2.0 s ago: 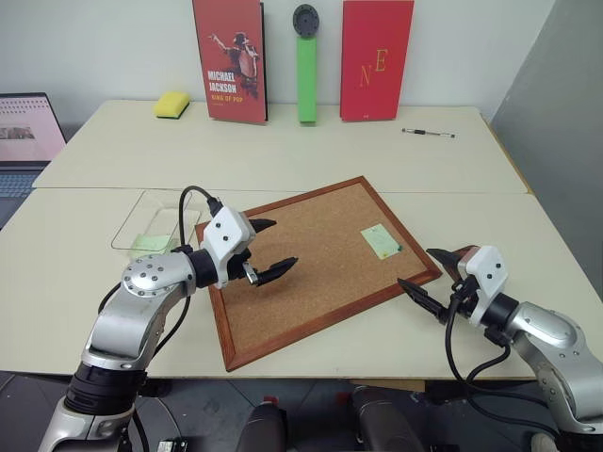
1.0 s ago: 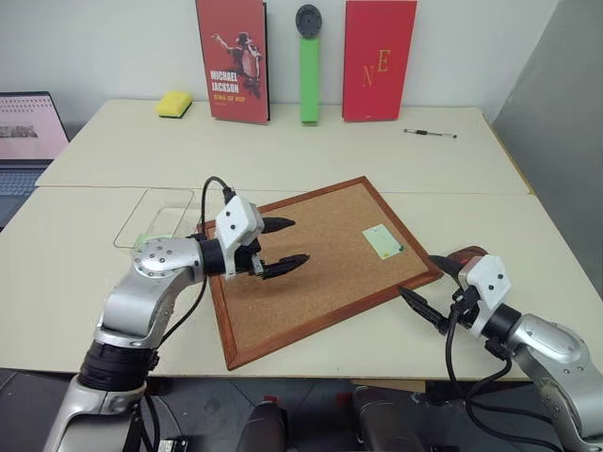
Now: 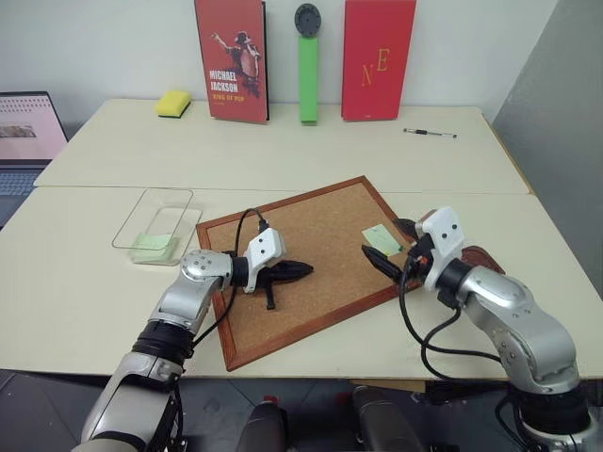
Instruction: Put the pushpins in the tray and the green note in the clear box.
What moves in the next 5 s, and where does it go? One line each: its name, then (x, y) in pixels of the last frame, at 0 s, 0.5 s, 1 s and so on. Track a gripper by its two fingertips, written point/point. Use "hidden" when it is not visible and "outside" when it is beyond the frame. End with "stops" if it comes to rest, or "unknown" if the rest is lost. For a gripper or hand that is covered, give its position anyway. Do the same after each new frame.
white pushpin: (372, 233) (371, 233) (368, 233) hidden hidden hidden hidden hidden hidden hidden (474, 278)
right gripper: (361, 246)/(392, 221) (356, 235)/(386, 218) (363, 232)/(377, 227) (375, 233)/(379, 231) (411, 247)/(415, 245) (447, 260)/(451, 258) (467, 272)/(472, 269) (438, 260)/(449, 253) (408, 247)/(427, 237) (393, 248)/(412, 238) (389, 250)/(405, 242)

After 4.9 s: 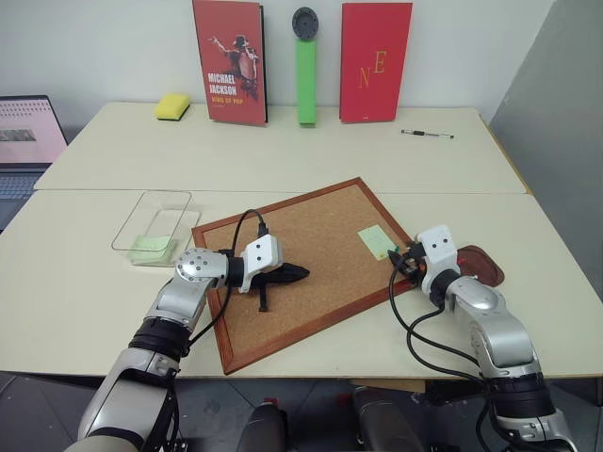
green pushpin: (397, 248) hidden hidden hidden hidden hidden (470, 267) (469, 267) (469, 267) hidden hidden
green note: (379, 242) (379, 242) (376, 241) (379, 242) (378, 242) (378, 242) (378, 242) (379, 242) (379, 242) (374, 219) (371, 207)
left gripper: (310, 271)/(310, 274) (310, 271)/(310, 274) (310, 271)/(310, 274) (313, 271)/(313, 274) (312, 271)/(312, 274) (312, 271)/(312, 274) (313, 271)/(313, 274) (313, 271)/(313, 274) (313, 271)/(313, 274) (314, 270)/(314, 273) (325, 230)/(328, 244)
right gripper: (387, 250)/(407, 242) (394, 246)/(399, 244) (394, 227)/(398, 224) (451, 246)/(455, 243) (467, 274)/(472, 270) (446, 266)/(461, 258) (383, 255)/(402, 243) (373, 256)/(390, 246) (379, 254)/(386, 250) (375, 226)/(379, 224) (370, 209)/(373, 207)

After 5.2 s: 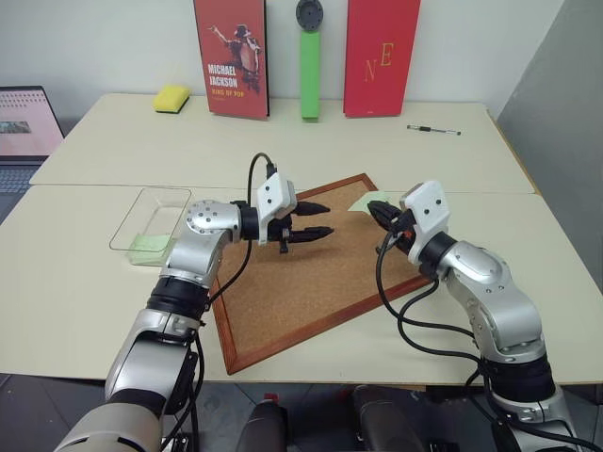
green note: (369, 204) (360, 196) (354, 194) (352, 196) (351, 198) (354, 201) (355, 203) (335, 196) (247, 172) (167, 200) (155, 217)
left gripper: (331, 210)/(334, 230) (353, 185)/(358, 215) (359, 188)/(362, 206) (356, 197)/(358, 201) (355, 201)/(356, 205) (354, 205)/(355, 208) (355, 208)/(355, 210) (337, 199)/(338, 202) (254, 174)/(255, 177) (166, 203)/(167, 206) (145, 205)/(153, 218)
right gripper: (367, 204)/(370, 202) (359, 195)/(362, 191) (355, 190)/(357, 187) (358, 185)/(361, 182) (390, 203)/(393, 200) (459, 262)/(463, 259) (474, 278)/(481, 272) (447, 273)/(468, 252) (348, 229)/(370, 197) (287, 253)/(300, 218) (273, 261)/(285, 224)

